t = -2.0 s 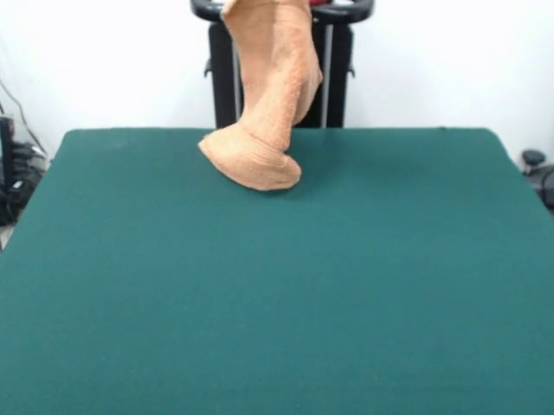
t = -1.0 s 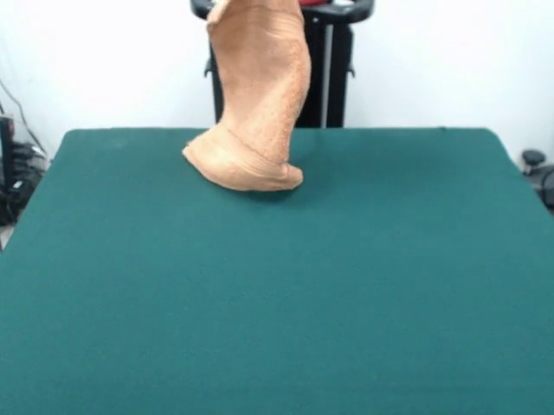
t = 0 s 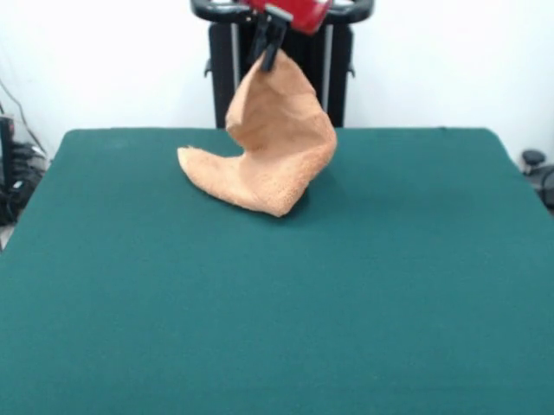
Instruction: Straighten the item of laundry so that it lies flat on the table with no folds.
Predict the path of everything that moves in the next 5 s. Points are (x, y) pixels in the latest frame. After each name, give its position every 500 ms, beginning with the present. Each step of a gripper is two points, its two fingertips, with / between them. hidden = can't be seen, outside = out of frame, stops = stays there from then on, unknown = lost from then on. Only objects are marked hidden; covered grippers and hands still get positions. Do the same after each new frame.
orange towel: (270, 145) (264, 156) (254, 169) (235, 193) (235, 221) (247, 254) (255, 259) (258, 260) (270, 296) (274, 304) (274, 304)
gripper: (261, 73)/(261, 73) (237, 113)/(237, 113) (221, 134)/(221, 134) (212, 157)/(212, 157) (253, 197)/(253, 197) (308, 237)/(308, 237) (331, 249)/(331, 249) (338, 246)/(338, 246) (371, 247)/(327, 241) (400, 233)/(356, 227) (388, 198)/(340, 190)

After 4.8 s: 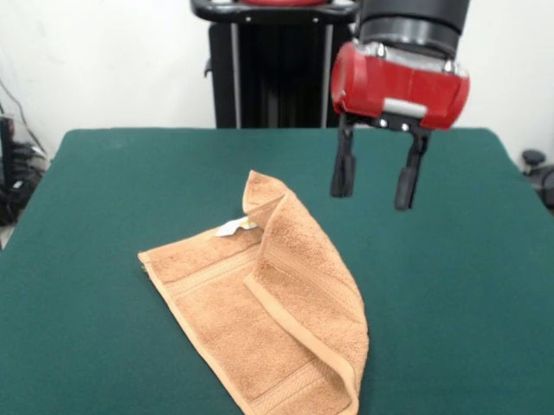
gripper: (401, 208)/(354, 201) (337, 180)/(291, 170) (277, 171)/(237, 159) (253, 174)/(217, 161) (229, 189)/(195, 176) (207, 202)/(174, 188) (202, 212)/(166, 197) (199, 222)/(161, 206) (207, 237)/(170, 222) (224, 259)/(188, 248) (273, 262)/(237, 253)

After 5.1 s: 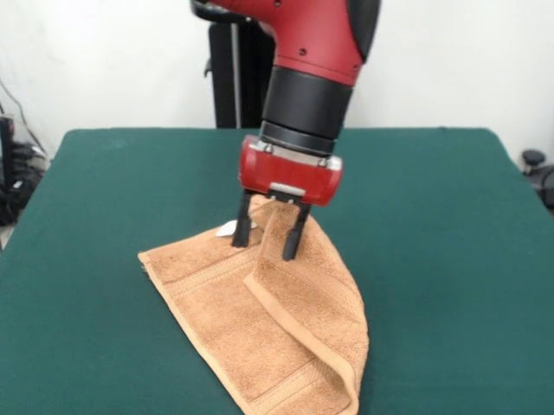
gripper: (289, 261)/(253, 252) (320, 260)/(283, 254) (319, 245)/(282, 237) (273, 225)/(236, 213) (233, 214)/(196, 201) (213, 219)/(179, 205) (211, 228)/(180, 216) (215, 236)/(185, 225) (234, 245)/(203, 235) (259, 253)/(228, 244) (292, 263)/(261, 256)

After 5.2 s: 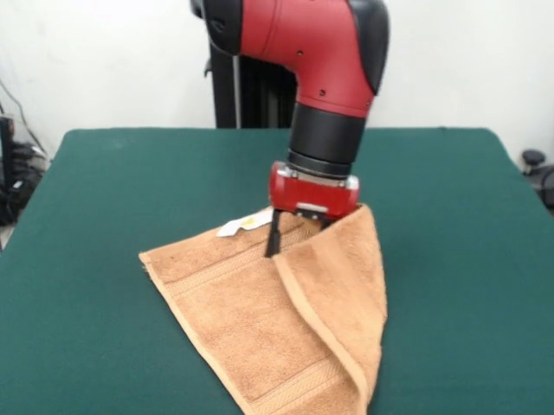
orange towel: (285, 303) (292, 300) (295, 298) (301, 297) (315, 308) stops
gripper: (312, 267)/(280, 261) (355, 274)/(320, 270) (382, 282)/(346, 280) (421, 286)/(383, 286) (464, 284)/(425, 285) (477, 286)/(437, 288) (471, 218)/(432, 215) (393, 188)/(354, 181) (294, 160)/(255, 149) (250, 147)/(213, 135) (227, 146)/(192, 133)

